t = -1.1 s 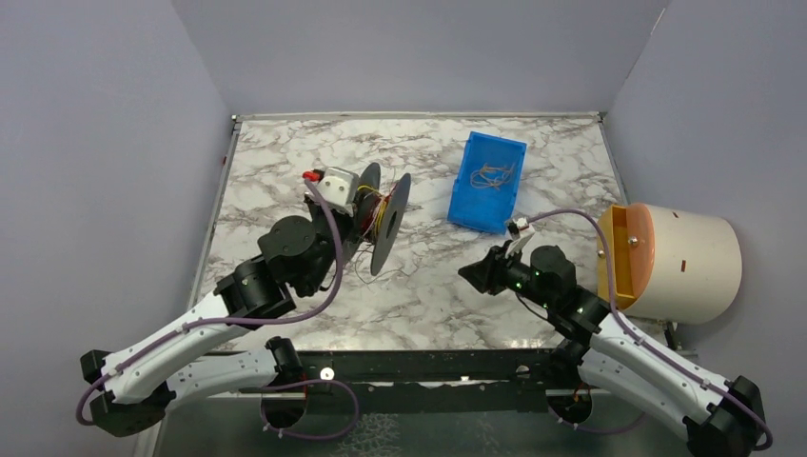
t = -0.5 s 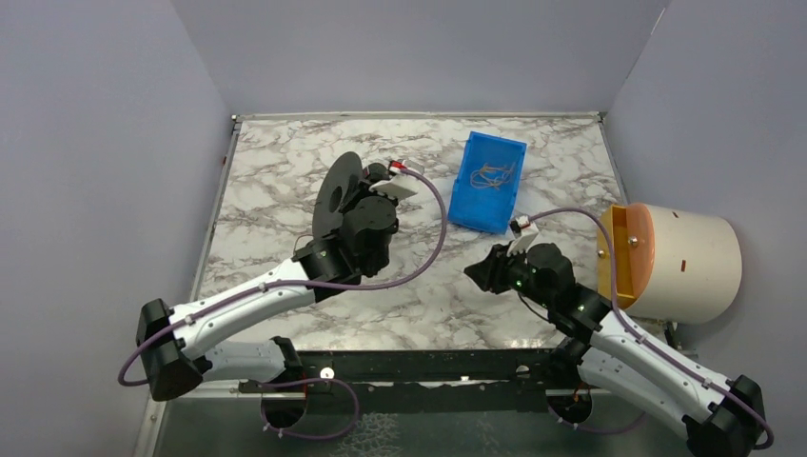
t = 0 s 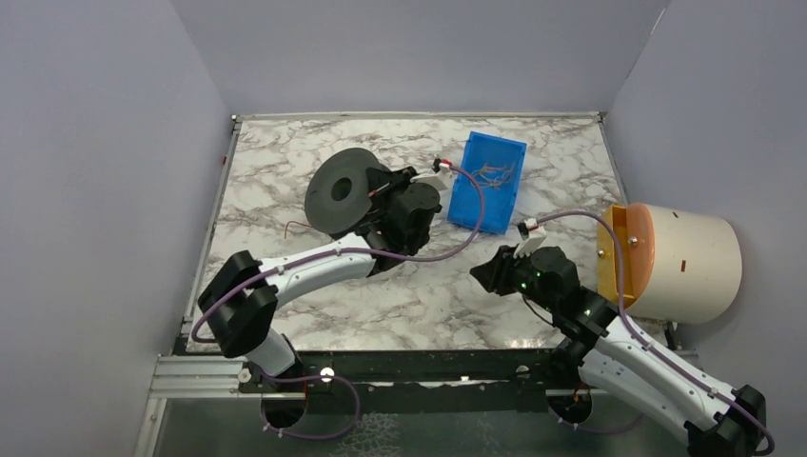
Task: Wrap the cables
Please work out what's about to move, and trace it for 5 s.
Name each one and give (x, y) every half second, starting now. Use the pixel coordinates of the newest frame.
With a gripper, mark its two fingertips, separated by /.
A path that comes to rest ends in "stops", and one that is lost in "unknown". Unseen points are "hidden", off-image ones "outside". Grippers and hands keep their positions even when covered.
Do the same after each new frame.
black cable spool: (347, 193) (351, 196) (356, 198) (356, 202) (357, 205) stops
robot's left gripper: (369, 170)/(369, 170) (373, 177)/(373, 177) (380, 180)/(380, 180) (381, 181)/(383, 185) (379, 186)/(390, 199) (380, 196)/(400, 210) (380, 204)/(409, 217) (396, 192)/(431, 205) (396, 192)/(429, 204) (343, 183)/(377, 180) (314, 192)/(352, 191)
robot's right gripper: (472, 269)/(480, 268) (473, 269)/(481, 268) (472, 270)/(480, 269) (471, 271)/(479, 269) (471, 271)/(480, 270) (473, 270)/(482, 269) (476, 266)/(486, 265) (475, 249)/(489, 247) (459, 226)/(489, 223) (492, 190)/(525, 198) (497, 198)/(529, 205)

